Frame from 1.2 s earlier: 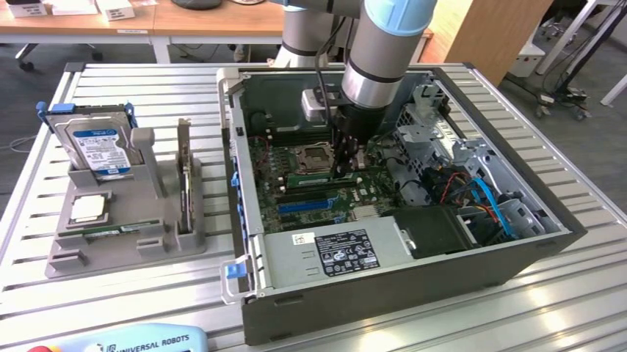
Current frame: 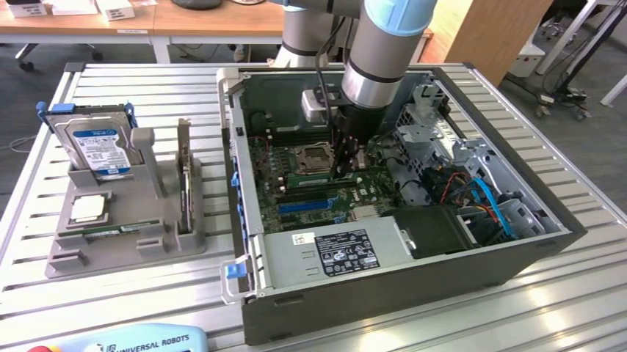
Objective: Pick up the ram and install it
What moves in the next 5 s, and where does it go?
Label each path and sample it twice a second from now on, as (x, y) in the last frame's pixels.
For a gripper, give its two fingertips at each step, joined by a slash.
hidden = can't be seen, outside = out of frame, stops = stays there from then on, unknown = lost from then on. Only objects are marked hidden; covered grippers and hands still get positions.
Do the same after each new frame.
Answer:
gripper: (337, 175)/(337, 176) (336, 176)/(337, 177) (336, 177)/(336, 178) (336, 177)/(336, 178) (335, 176)/(337, 180) (335, 175)/(337, 181) (336, 172)/(338, 178) (337, 167)/(339, 174) (338, 164)/(341, 170) (339, 160)/(342, 167) (340, 158)/(342, 165)

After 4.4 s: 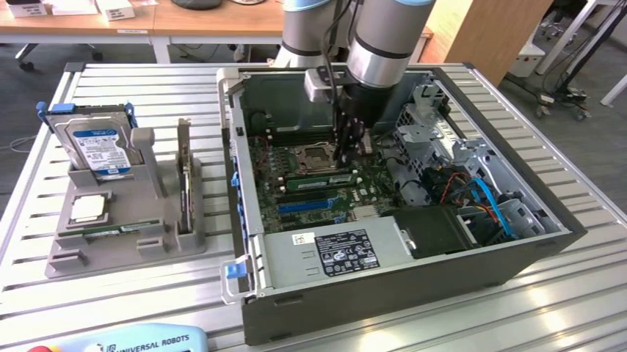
gripper: (339, 161)/(341, 167) (339, 159)/(342, 165) (340, 158)/(342, 165) (340, 158)/(342, 165) (340, 159)/(342, 164) (341, 161)/(341, 162) (341, 161)/(341, 162) (346, 161)/(346, 161) (352, 160)/(352, 161) (358, 160)/(358, 160) (358, 160)/(358, 160)

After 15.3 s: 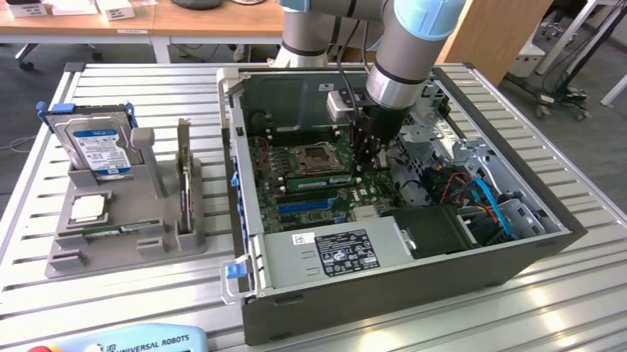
gripper: (356, 174)/(356, 174) (356, 174)/(356, 174) (356, 174)/(356, 175) (355, 175)/(355, 175) (355, 175)/(355, 175) (357, 171)/(357, 171) (358, 167)/(358, 167) (359, 164)/(359, 164) (359, 164)/(359, 164) (350, 165)/(350, 165) (339, 166)/(339, 166)

